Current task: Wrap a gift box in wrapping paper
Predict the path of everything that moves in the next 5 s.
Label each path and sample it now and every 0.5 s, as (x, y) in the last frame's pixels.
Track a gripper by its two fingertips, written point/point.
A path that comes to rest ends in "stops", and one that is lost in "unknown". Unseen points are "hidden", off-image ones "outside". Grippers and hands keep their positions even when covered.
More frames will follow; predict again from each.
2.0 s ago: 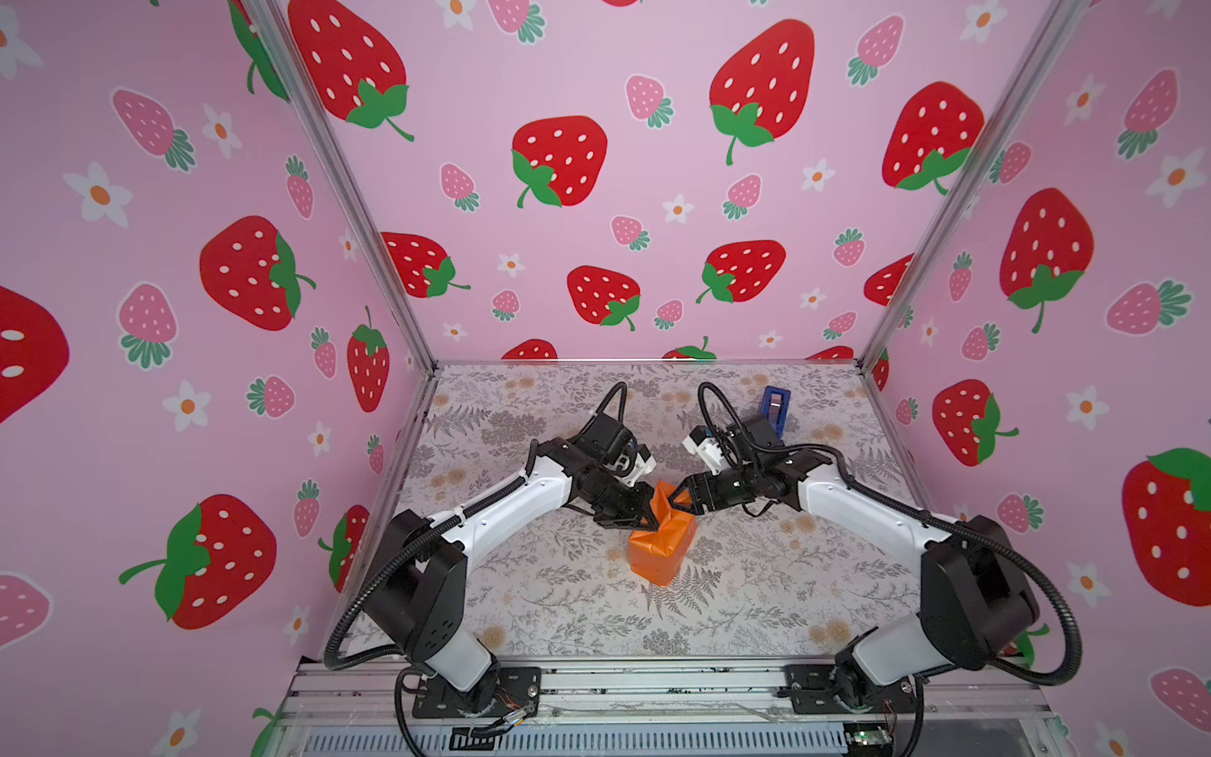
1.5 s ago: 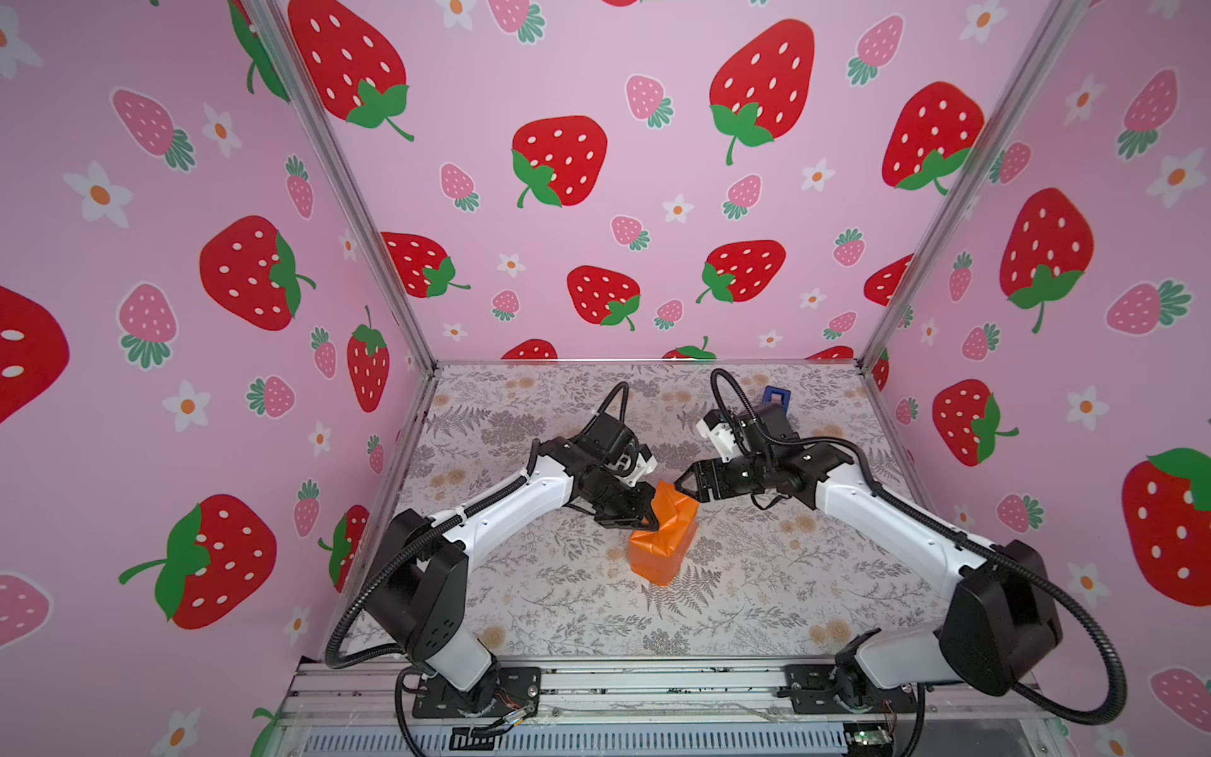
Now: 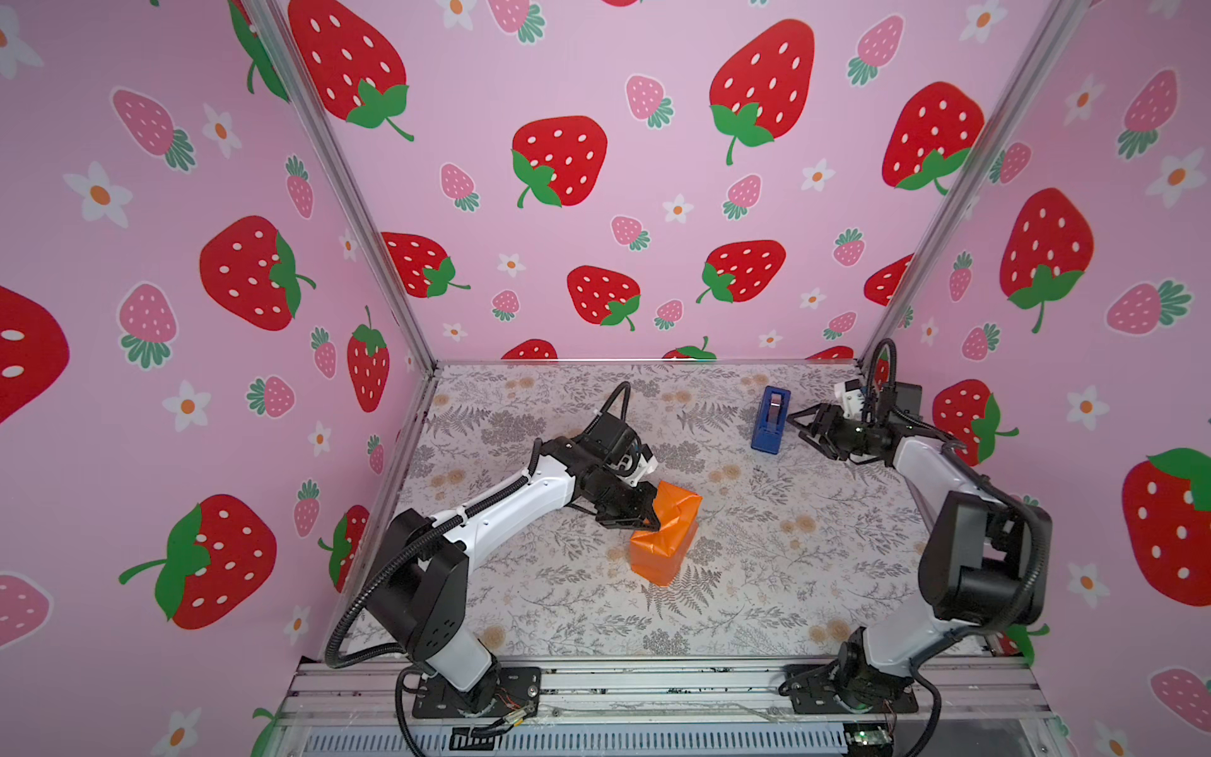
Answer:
robot's right gripper: (787, 417)/(797, 433) (774, 417)/(779, 428) (764, 416)/(766, 422) (766, 419)/(766, 419) (766, 425)/(766, 425) (765, 445)/(765, 445) (770, 448)/(770, 448) (699, 475)/(699, 475) (681, 516)/(681, 516) (674, 528)/(674, 528) (672, 532)/(672, 532)

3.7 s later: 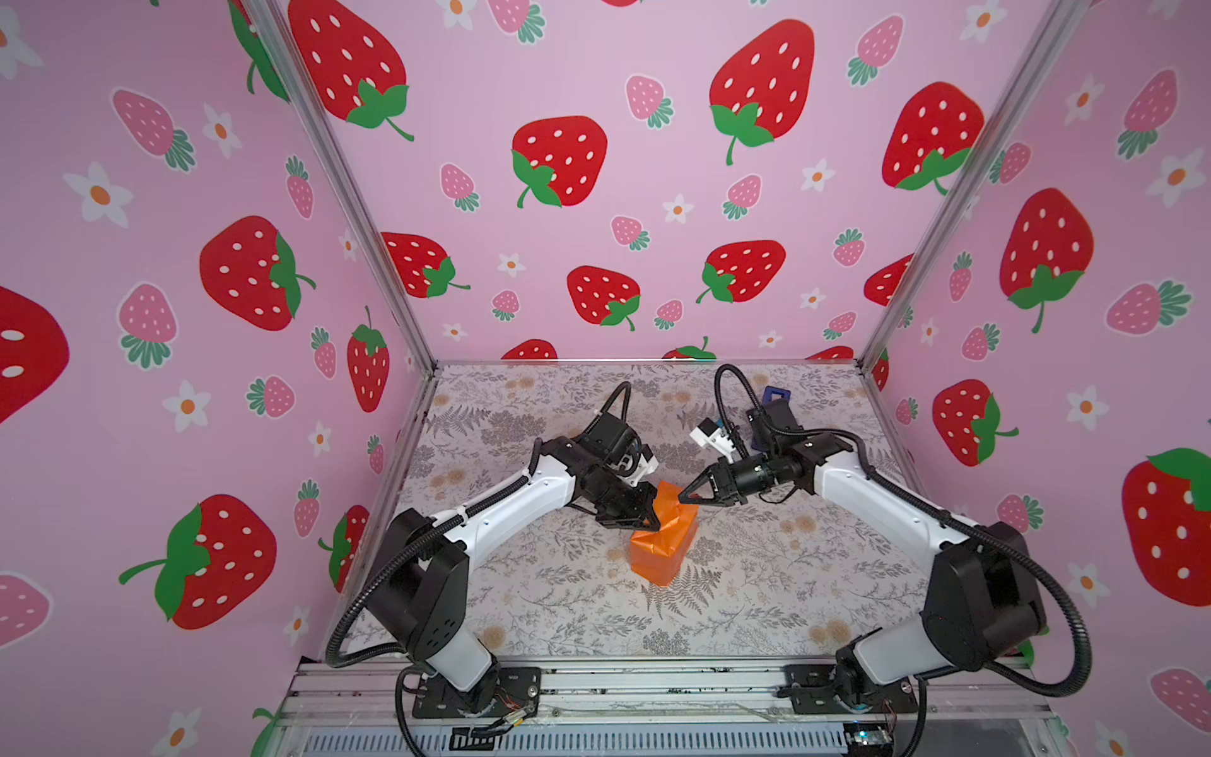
robot's left gripper: (658, 527)/(658, 527) (658, 527)/(658, 527) (658, 527)/(658, 527) (657, 524)/(657, 524) (673, 506)/(673, 506) (673, 518)/(673, 518) stops
robot's right gripper: (682, 498)/(682, 498) (677, 523)/(677, 523) (672, 529)/(672, 529) (673, 533)/(673, 533) (674, 534)/(674, 534) (674, 533)/(674, 533) (679, 531)/(681, 535) (687, 550)/(688, 551) (697, 553)/(700, 556) (694, 533)/(696, 535) (687, 552)/(688, 553)

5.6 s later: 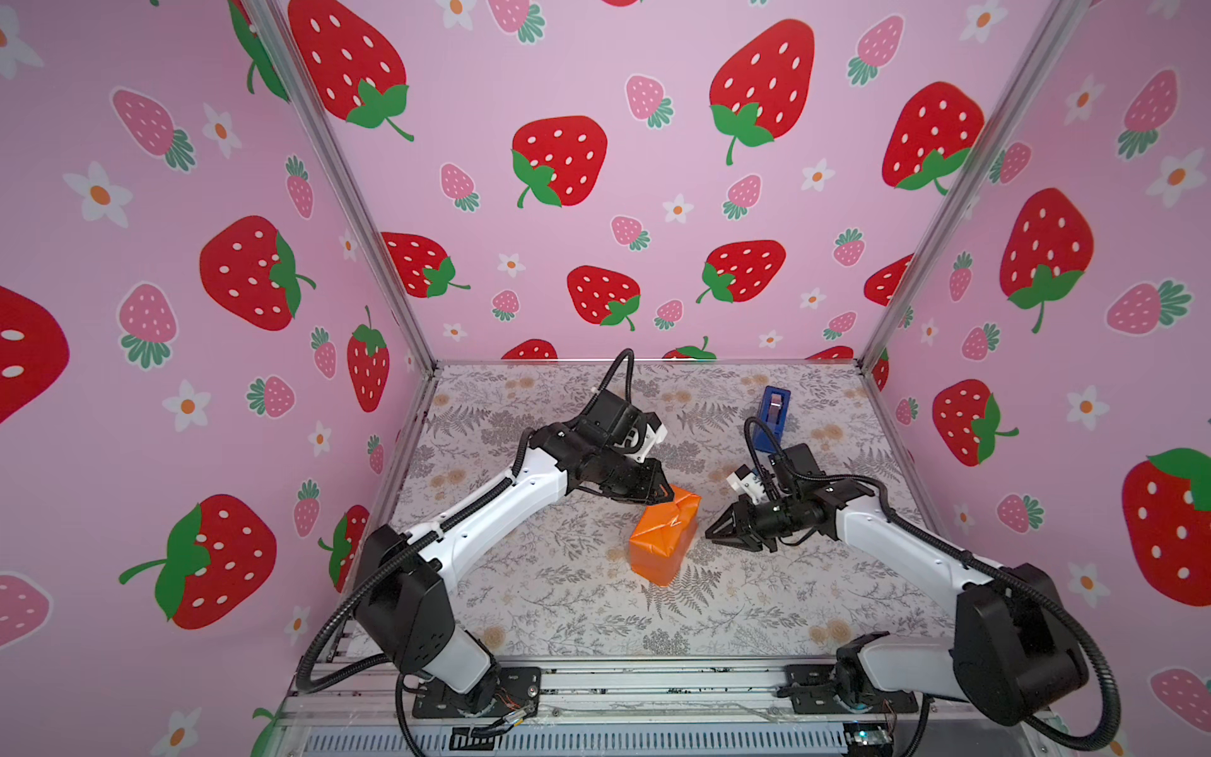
robot's left gripper: (664, 496)/(672, 497) (633, 515)/(651, 513) (640, 515)/(657, 513) (642, 517)/(655, 516) (643, 518)/(654, 518) (645, 514)/(657, 512) (633, 502)/(644, 499) (659, 515)/(670, 512) (643, 497)/(662, 495) (624, 544)/(647, 539) (627, 523)/(647, 517)
robot's right gripper: (707, 535)/(712, 539) (695, 514)/(705, 526) (674, 512)/(692, 530) (673, 525)/(685, 535) (685, 523)/(698, 533) (676, 514)/(687, 526) (657, 518)/(665, 528) (690, 527)/(703, 542) (724, 527)/(744, 542) (687, 540)/(706, 556) (673, 520)/(689, 535)

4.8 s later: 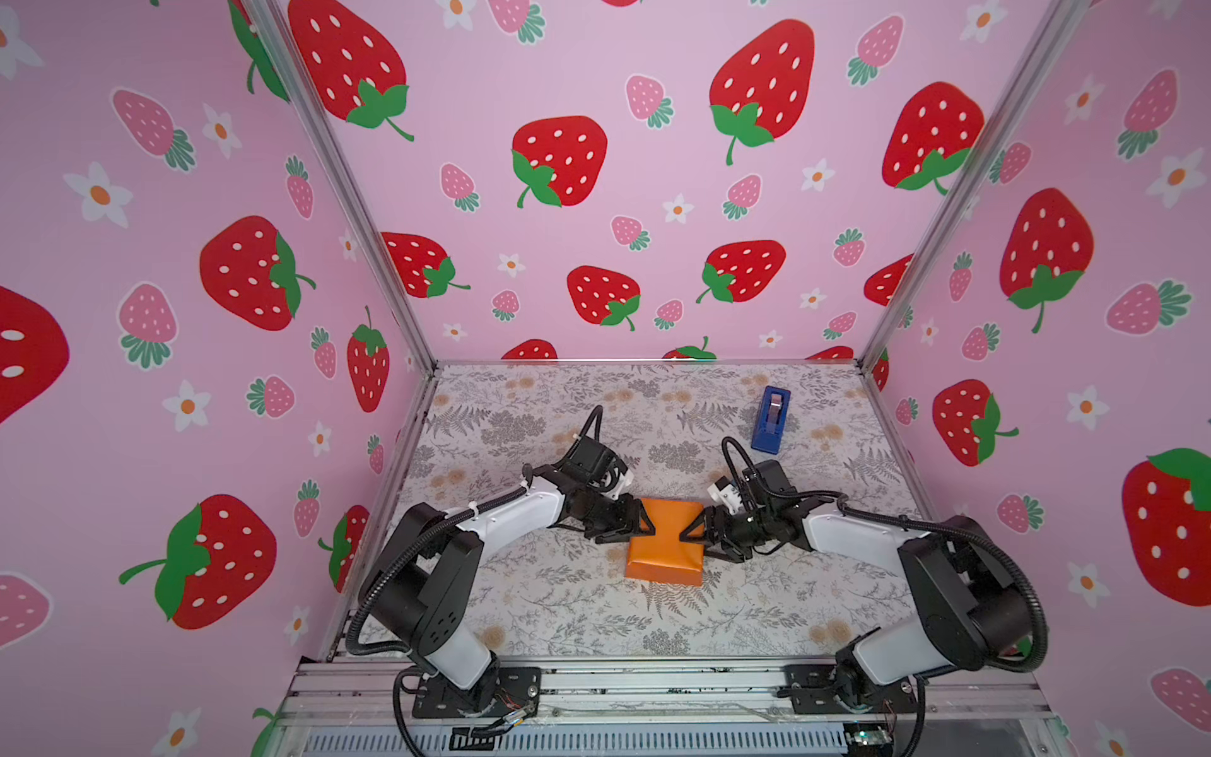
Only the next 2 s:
orange wrapped gift box: (666, 541) (659, 507) (652, 473) (649, 460) (649, 460)
robot's left gripper: (633, 536)/(654, 531) (621, 492)/(640, 485) (619, 459)/(636, 451) (572, 448)/(594, 441) (488, 471)/(532, 465)
robot's right gripper: (680, 537)/(697, 552) (664, 482)/(679, 495) (660, 452)/(675, 463) (694, 435)/(723, 450) (795, 459)/(840, 469)

